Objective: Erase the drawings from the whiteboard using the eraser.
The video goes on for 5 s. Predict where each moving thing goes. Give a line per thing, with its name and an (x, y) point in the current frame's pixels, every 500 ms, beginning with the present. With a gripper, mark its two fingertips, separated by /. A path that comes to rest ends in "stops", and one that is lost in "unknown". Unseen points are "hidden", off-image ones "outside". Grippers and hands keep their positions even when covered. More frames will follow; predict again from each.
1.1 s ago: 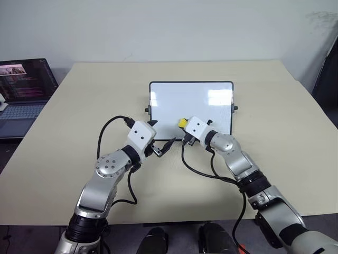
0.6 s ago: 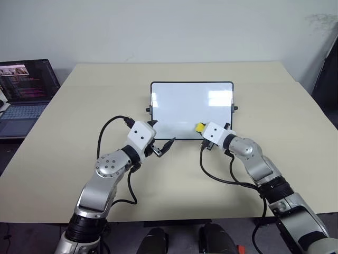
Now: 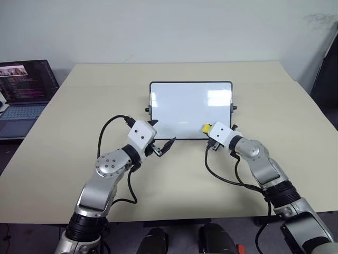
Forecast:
yellow and black eraser: (211, 131) (209, 130) (223, 131) (243, 141) (252, 150) stops
left gripper: (158, 121)/(176, 138) (161, 123)/(178, 140) (172, 132)/(187, 151) (190, 148)/(201, 172) (183, 153)/(188, 178) (180, 152)/(183, 176) stops
right gripper: (205, 133)/(212, 125) (203, 131)/(212, 124) (217, 131)/(226, 125) (236, 138)/(247, 133) (244, 146)/(256, 142) (246, 148)/(258, 144) (245, 147)/(258, 143) (245, 146)/(257, 143) (245, 146)/(257, 142) (245, 143)/(258, 140) (244, 144)/(259, 140)

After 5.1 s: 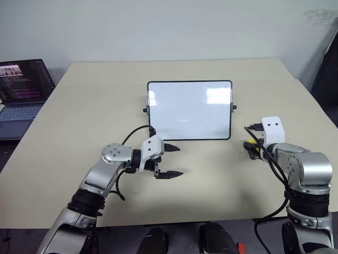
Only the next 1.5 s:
left gripper: (180, 150)/(183, 173) (179, 146)/(183, 169) (164, 127)/(176, 148) (120, 121)/(144, 130)
right gripper: (244, 144)/(260, 140) (242, 141)/(269, 135) (252, 128)/(283, 124) (265, 132)/(297, 130)

